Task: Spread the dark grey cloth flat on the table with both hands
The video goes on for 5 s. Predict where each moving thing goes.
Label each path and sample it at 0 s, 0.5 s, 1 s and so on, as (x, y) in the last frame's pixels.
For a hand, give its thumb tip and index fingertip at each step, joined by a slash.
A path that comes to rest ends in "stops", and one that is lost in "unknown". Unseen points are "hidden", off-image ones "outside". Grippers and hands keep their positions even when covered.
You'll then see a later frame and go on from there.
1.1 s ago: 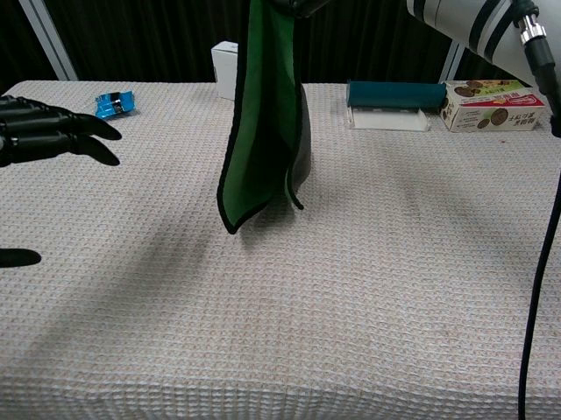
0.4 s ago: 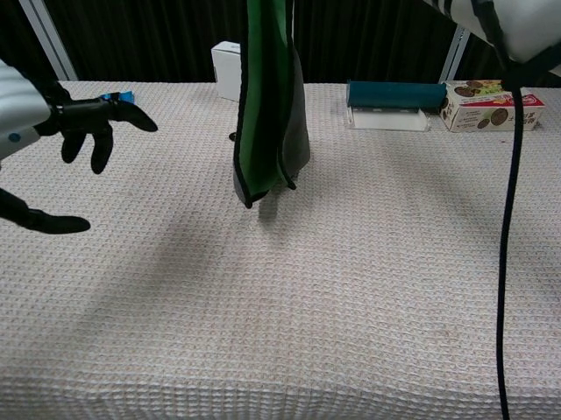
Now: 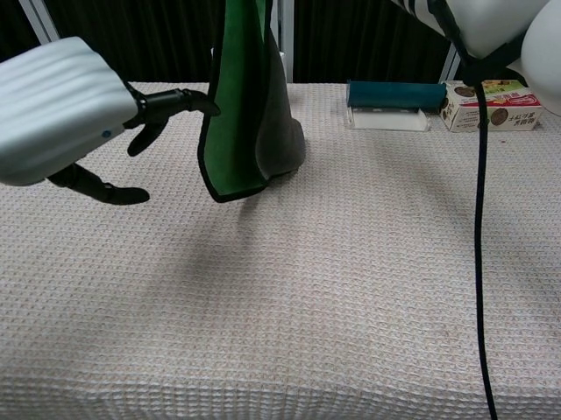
dark grey and green cloth: (251, 98) (253, 100) (261, 101) (266, 87) (251, 58) (249, 92) (261, 162) (263, 210) (264, 229) (266, 243) (273, 257)
left robot hand: (148, 196)/(219, 112) (175, 186)/(232, 133) (199, 175)/(216, 156) (188, 134)/(190, 129) outside outside (106, 190)/(119, 181) (114, 248)/(131, 239) (81, 256)/(113, 242) (11, 232)/(50, 186) (0, 206)/(25, 123)
right robot hand: outside outside outside outside outside outside (373, 87)/(354, 76) (383, 170)/(362, 160) (370, 215)/(351, 206) (392, 270)/(357, 247) (433, 290)/(363, 213)

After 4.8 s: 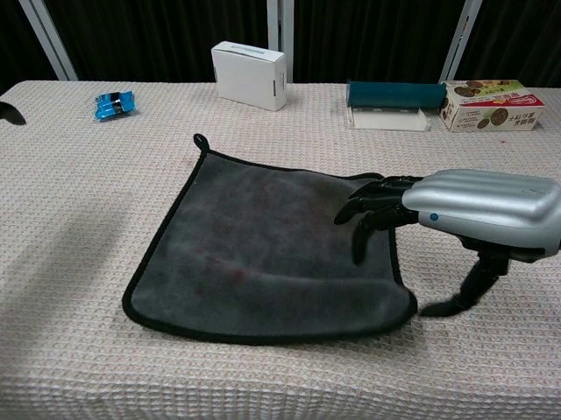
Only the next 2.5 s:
right robot hand: (421, 312)/(358, 262) (451, 256)/(371, 139) (444, 204)/(409, 158) (406, 197)/(384, 181) (393, 190)/(378, 189) (441, 148)/(418, 133)

